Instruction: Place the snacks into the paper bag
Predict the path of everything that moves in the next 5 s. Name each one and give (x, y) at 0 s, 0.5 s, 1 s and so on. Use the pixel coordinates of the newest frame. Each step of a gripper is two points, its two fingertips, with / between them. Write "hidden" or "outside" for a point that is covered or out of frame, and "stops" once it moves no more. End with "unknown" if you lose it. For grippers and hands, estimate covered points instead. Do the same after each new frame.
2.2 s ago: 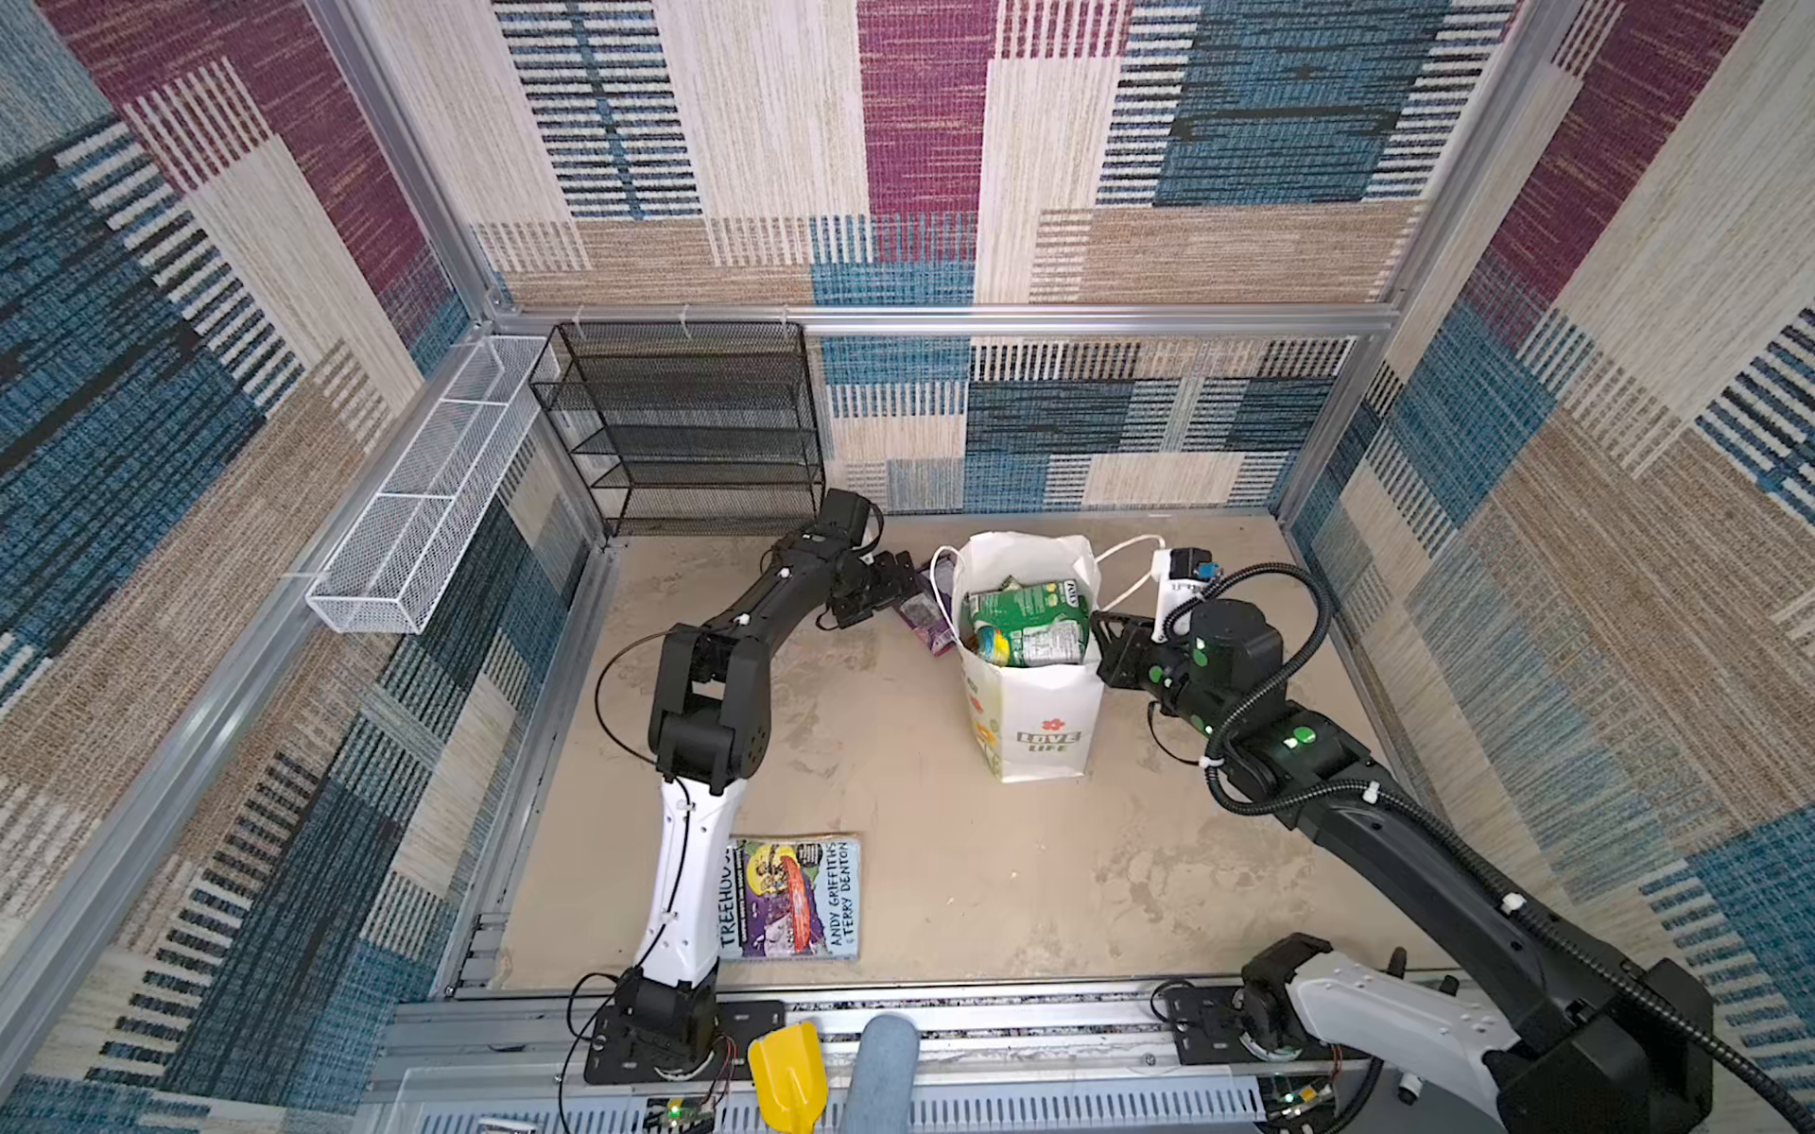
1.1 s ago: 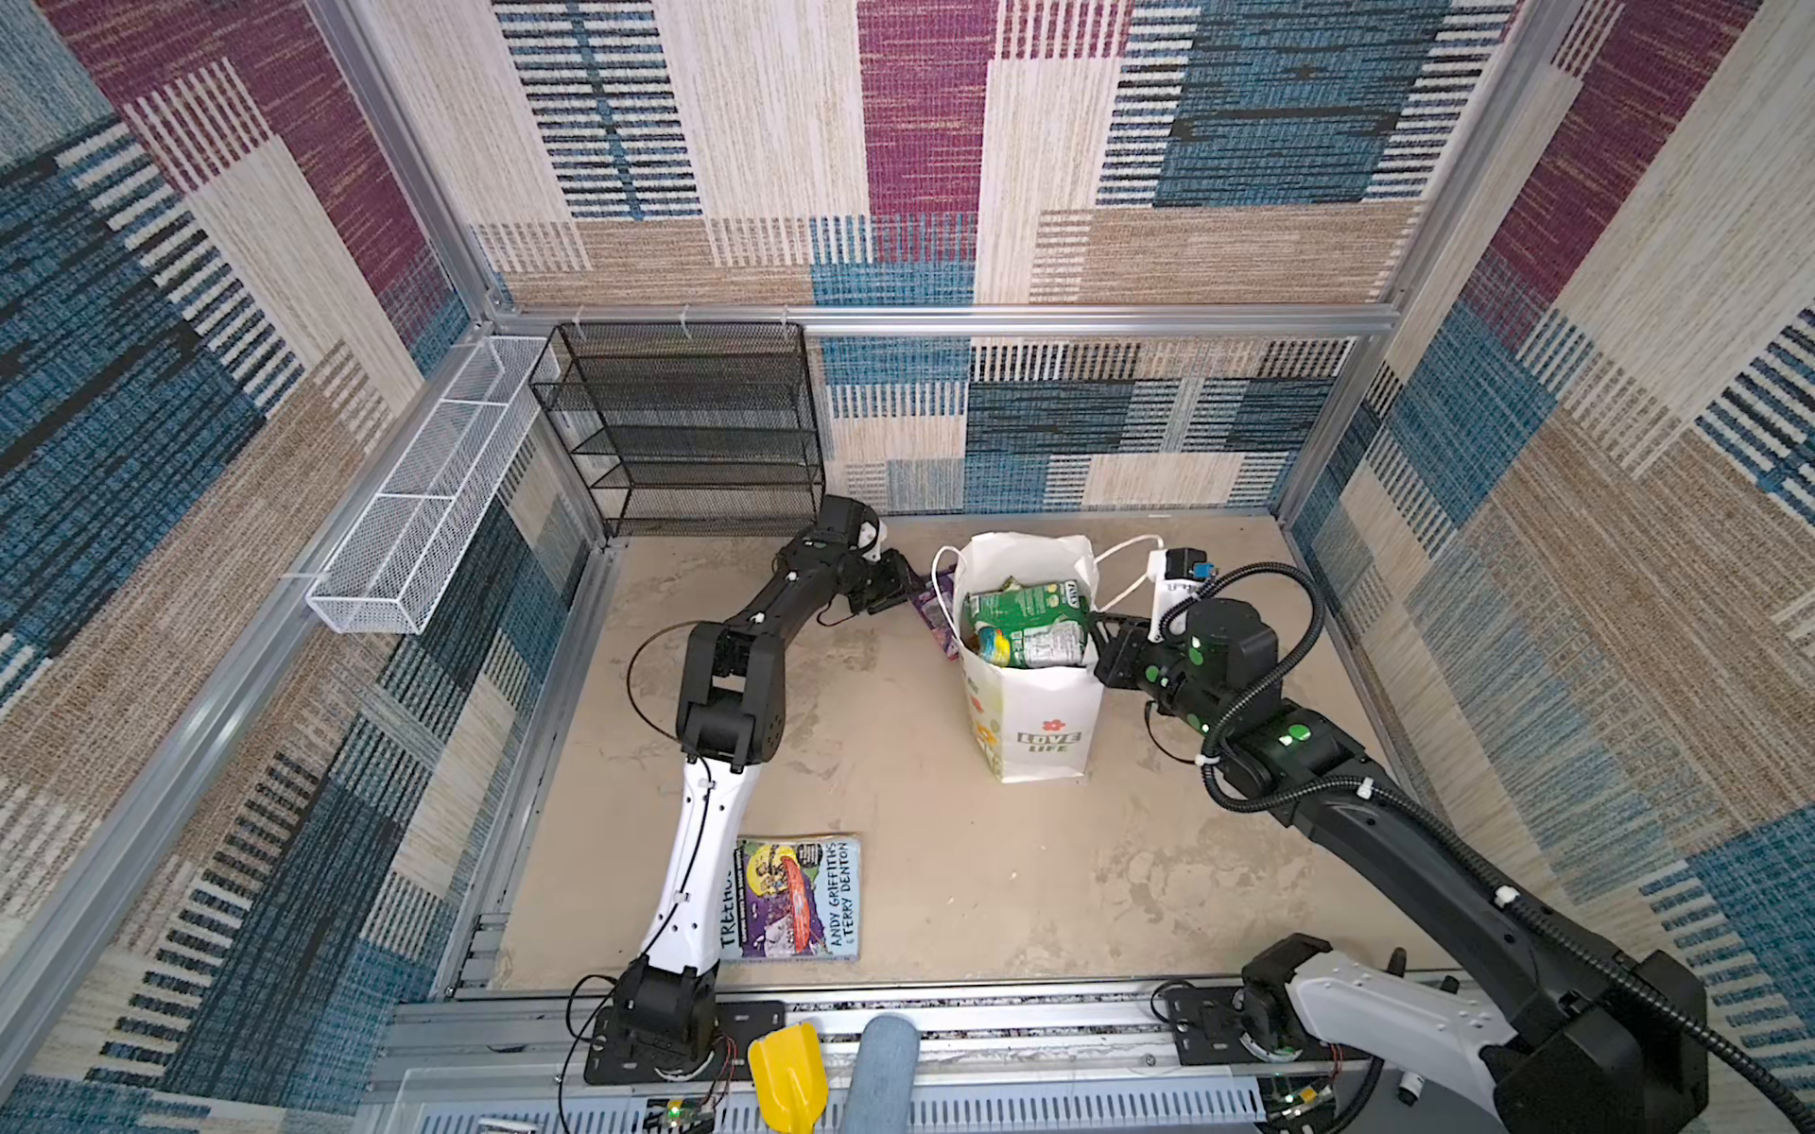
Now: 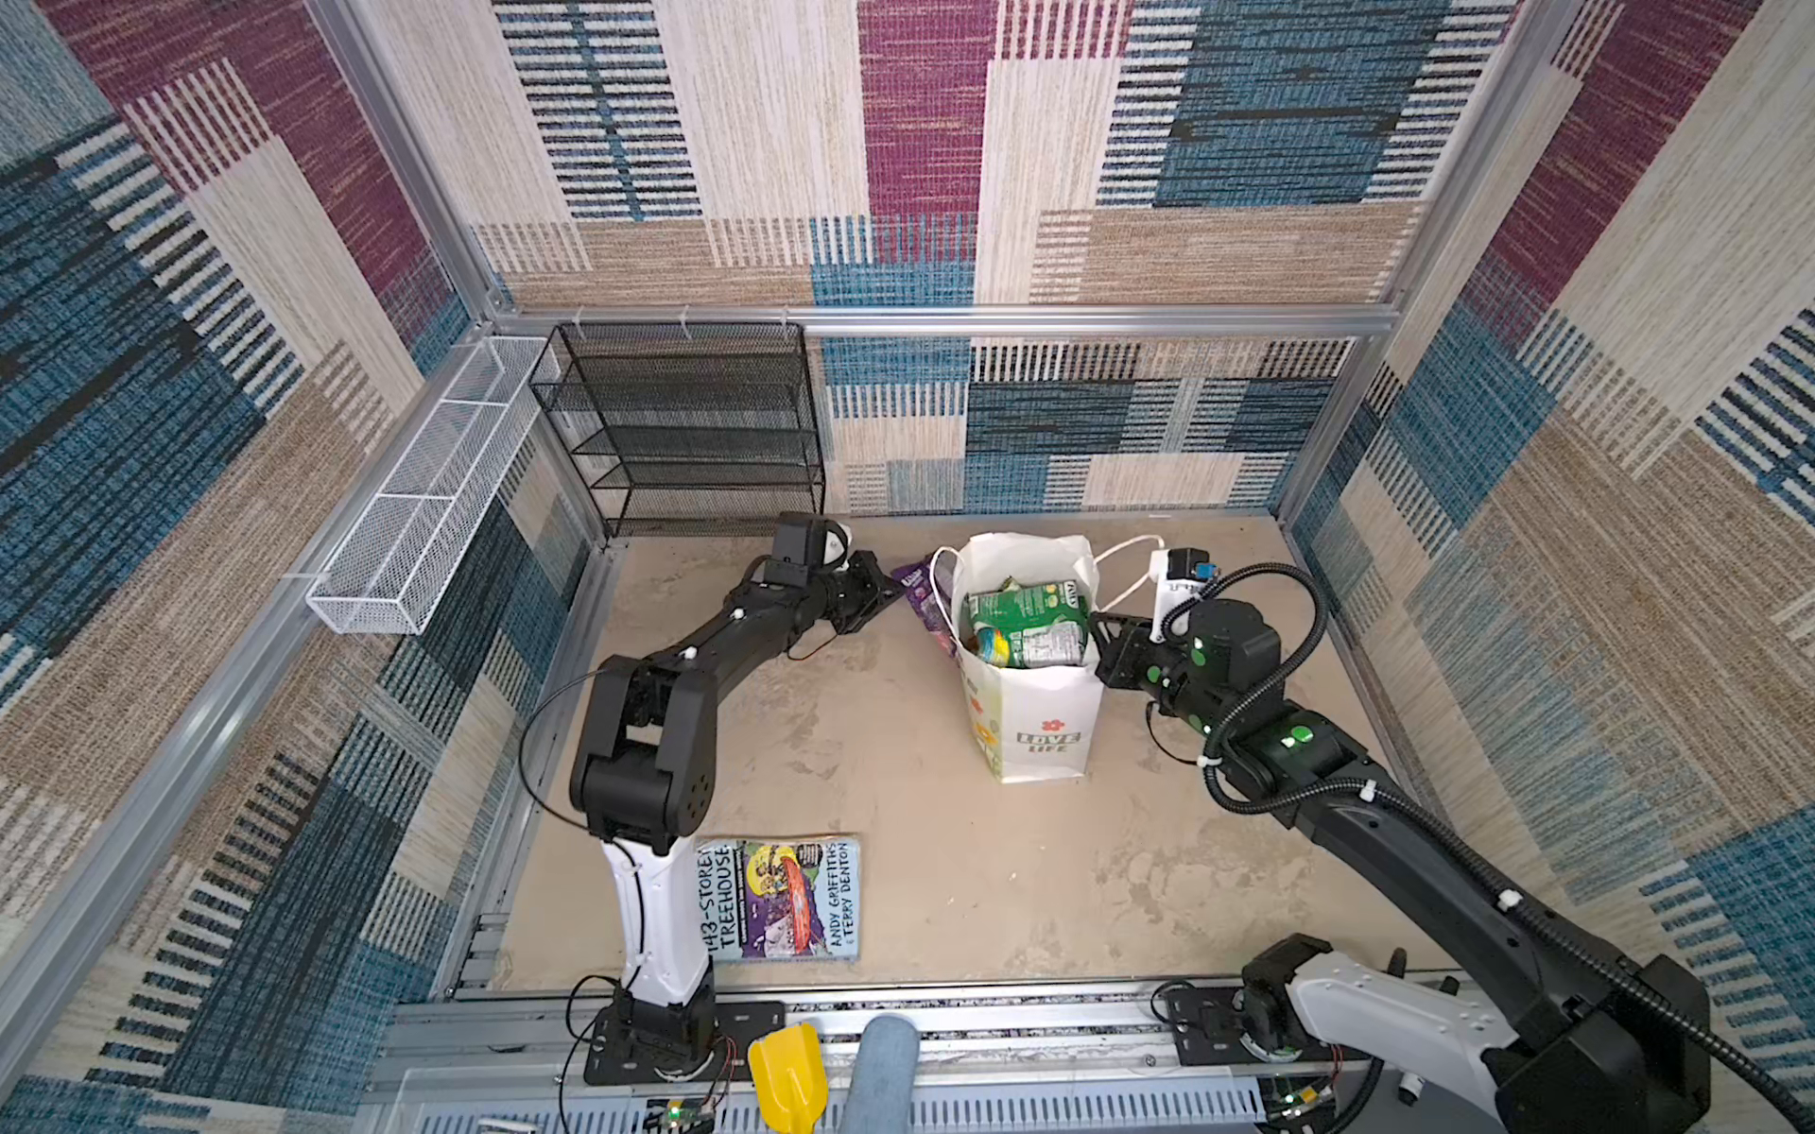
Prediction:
purple Fox's candy packet: (930, 601) (881, 641) (839, 658) (831, 612) (942, 516) (1038, 544) (1040, 566) (1033, 589) (993, 615) (1013, 635) (1020, 633)
robot's left gripper: (904, 588)/(904, 588) (858, 596)/(859, 596) (830, 609)/(831, 608) (815, 548)/(817, 548) (933, 450)/(934, 450) (1041, 472)/(1042, 471) (1058, 457)/(1059, 457) (1039, 519)/(1041, 519) (1024, 561)/(1026, 561) (1064, 646)/(1065, 646) (1045, 613)/(1073, 623)

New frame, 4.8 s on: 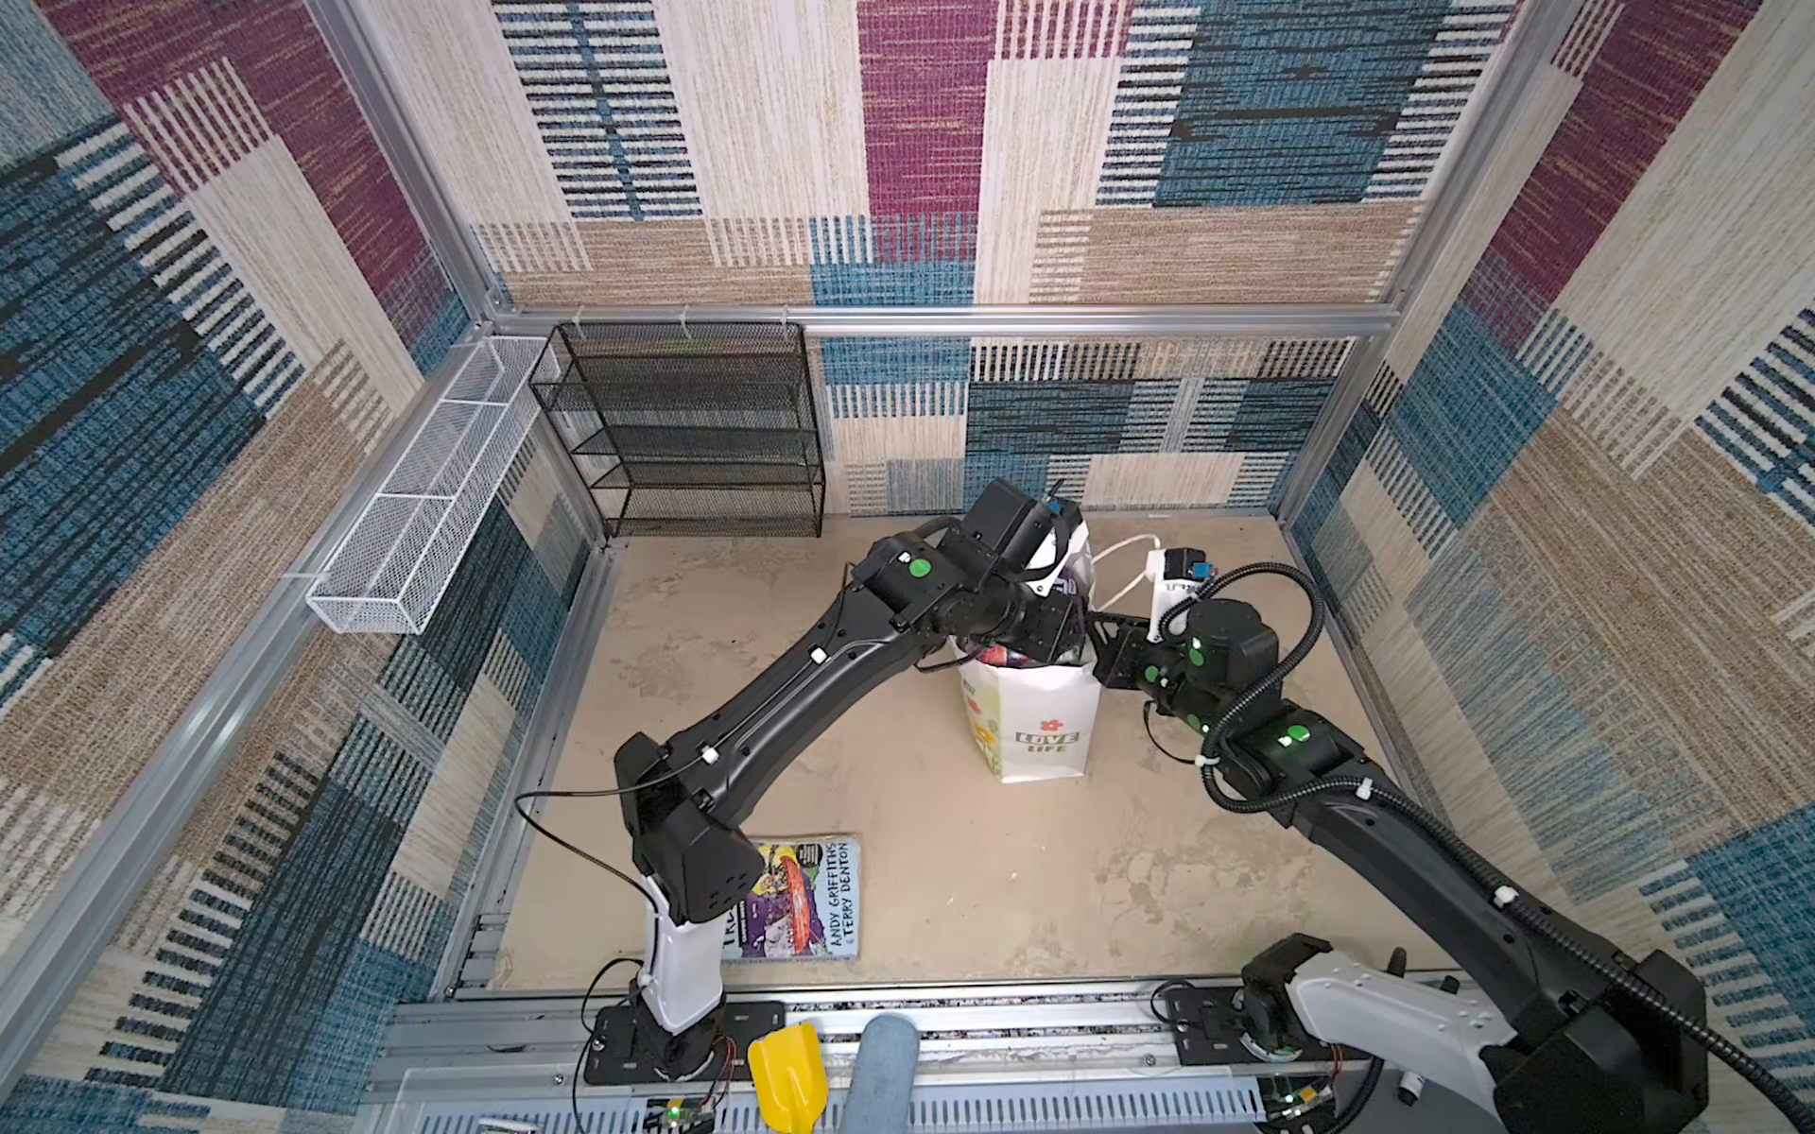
purple Fox's candy packet: (1015, 635) (1030, 630) (1031, 623) (1029, 618) (1029, 618) (1029, 618) (1029, 618) (1025, 616) (992, 620) (971, 619) (961, 632)
white paper bag: (1029, 658) (1029, 658) (1029, 658) (1029, 658) (1032, 658) (1032, 658) (1032, 658) (1030, 658) (998, 667) (974, 667) (964, 673)
robot's left gripper: (1052, 625)/(1079, 636) (1054, 606)/(1075, 613) (1041, 579)/(1074, 587) (908, 547)/(981, 558) (852, 582)/(916, 577) (904, 581)/(953, 575) (939, 571)/(965, 569) (944, 563)/(946, 563) (944, 499)/(946, 498) (902, 549)/(904, 548) (902, 577)/(904, 576)
robot's right gripper: (1085, 618)/(1091, 619) (1086, 618)/(1092, 619) (1091, 618)/(1097, 619) (1099, 615)/(1105, 617) (1114, 591)/(1135, 596) (1099, 565)/(1141, 576) (1111, 568)/(1140, 575) (1118, 557)/(1120, 557) (1062, 486)/(1063, 487) (1040, 532)/(1041, 532) (1060, 561)/(1062, 562)

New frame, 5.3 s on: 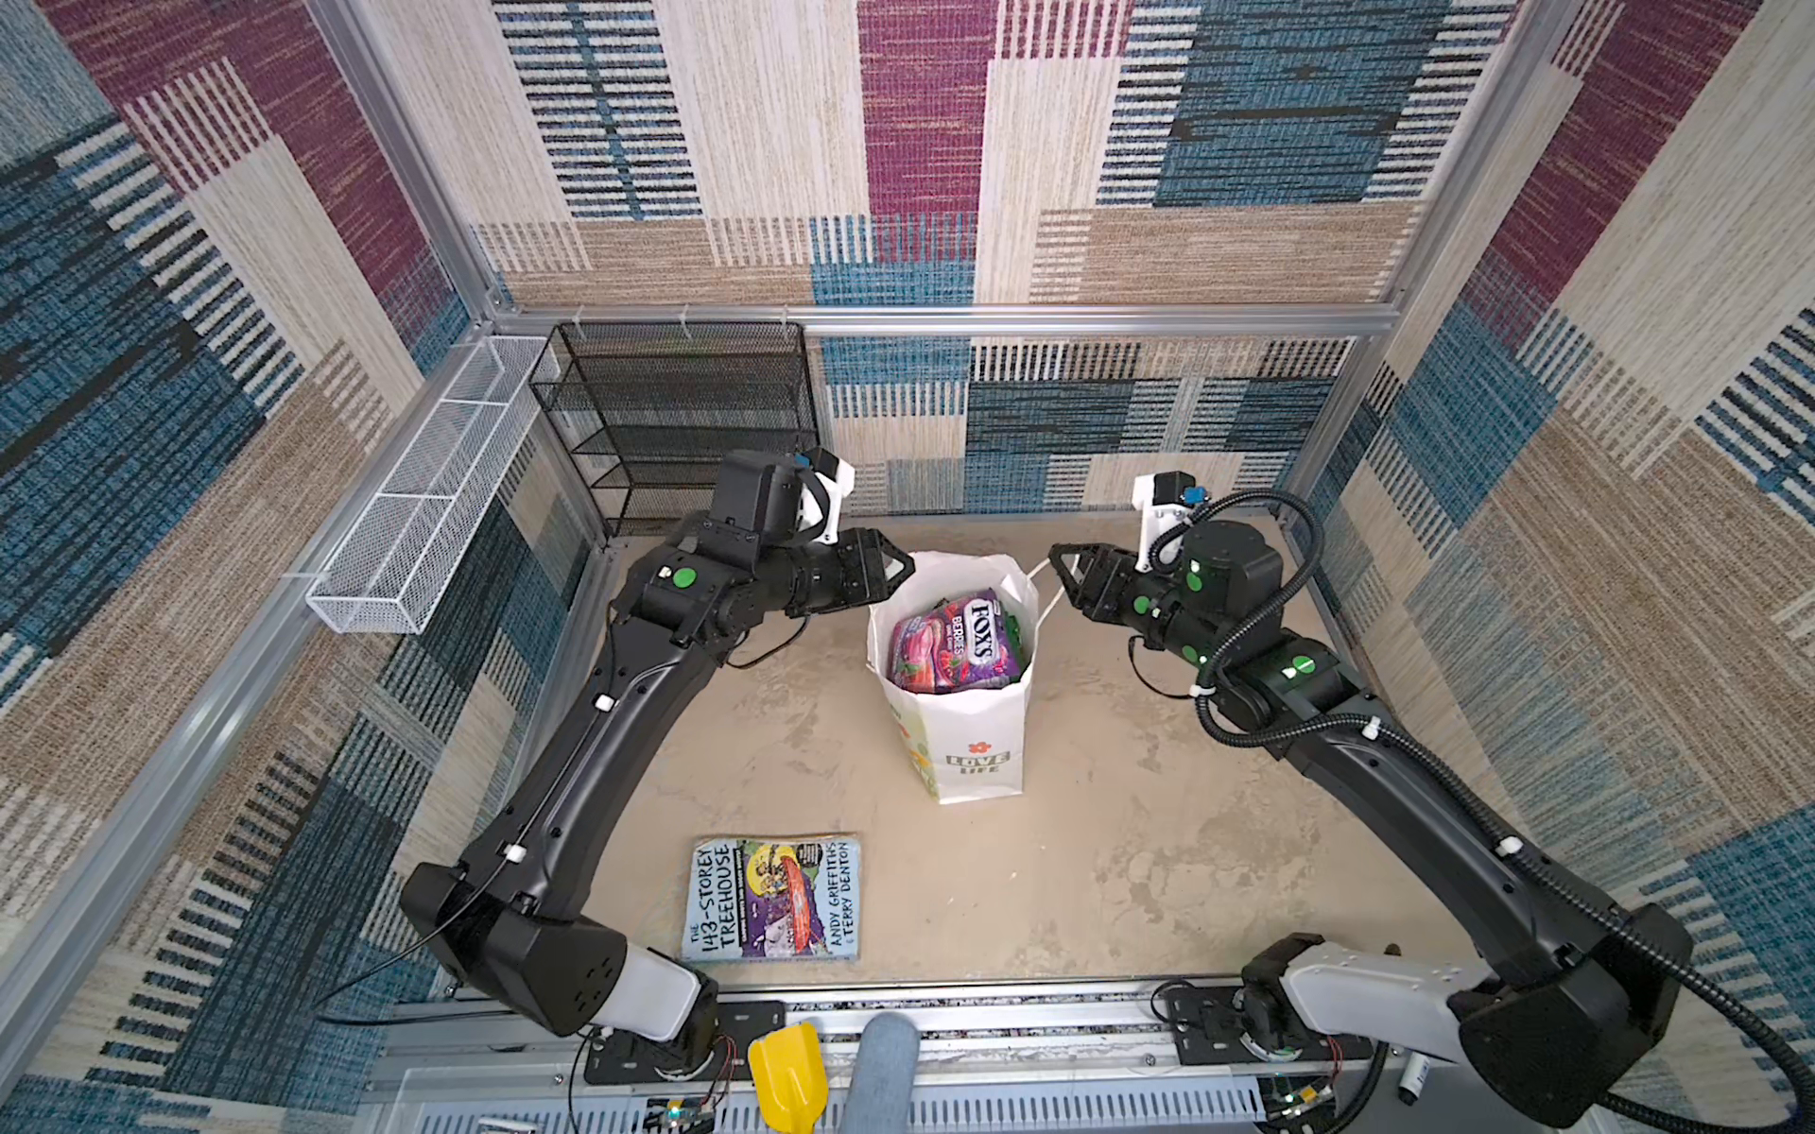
robot's left gripper: (880, 574)/(912, 566) (827, 571)/(900, 561) (708, 619)/(792, 600) (650, 723)/(731, 687) (633, 730)/(710, 703) (658, 698)/(730, 683) stops
robot's right gripper: (1052, 550)/(1076, 555) (1039, 529)/(1095, 542) (1119, 510)/(1185, 528) (1169, 565)/(1236, 594) (1153, 605)/(1215, 626) (1150, 625)/(1214, 637) (1170, 634)/(1240, 648) (1174, 657)/(1248, 667) stops

